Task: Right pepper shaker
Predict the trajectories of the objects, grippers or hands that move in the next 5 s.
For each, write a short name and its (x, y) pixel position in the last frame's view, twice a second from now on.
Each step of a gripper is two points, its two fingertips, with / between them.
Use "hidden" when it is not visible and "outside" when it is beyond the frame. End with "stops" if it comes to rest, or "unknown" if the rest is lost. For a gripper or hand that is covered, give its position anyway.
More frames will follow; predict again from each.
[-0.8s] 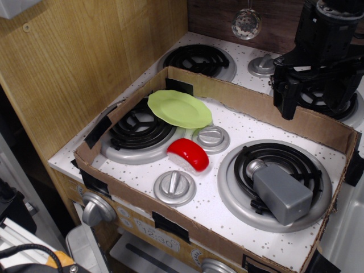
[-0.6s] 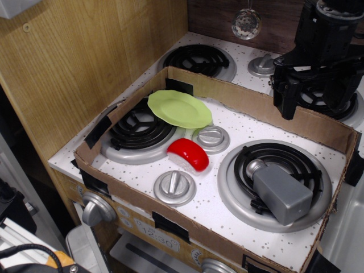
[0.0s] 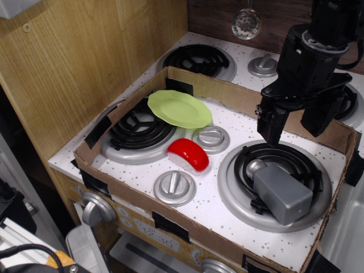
gray pepper shaker: (280, 191) (280, 191) (279, 191) (278, 192) (277, 190) (280, 184) (282, 177) (284, 155) (286, 133) (266, 115) (259, 129)
black robot gripper: (271, 144)/(314, 135) (262, 163)/(301, 148) (252, 179)/(288, 160) (240, 191)/(276, 171) (239, 192)/(271, 171) (243, 182)/(268, 164) (248, 172)/(264, 158) (255, 144)/(273, 131) (262, 116)/(282, 105) (241, 94)/(264, 86) (235, 98)/(262, 92)

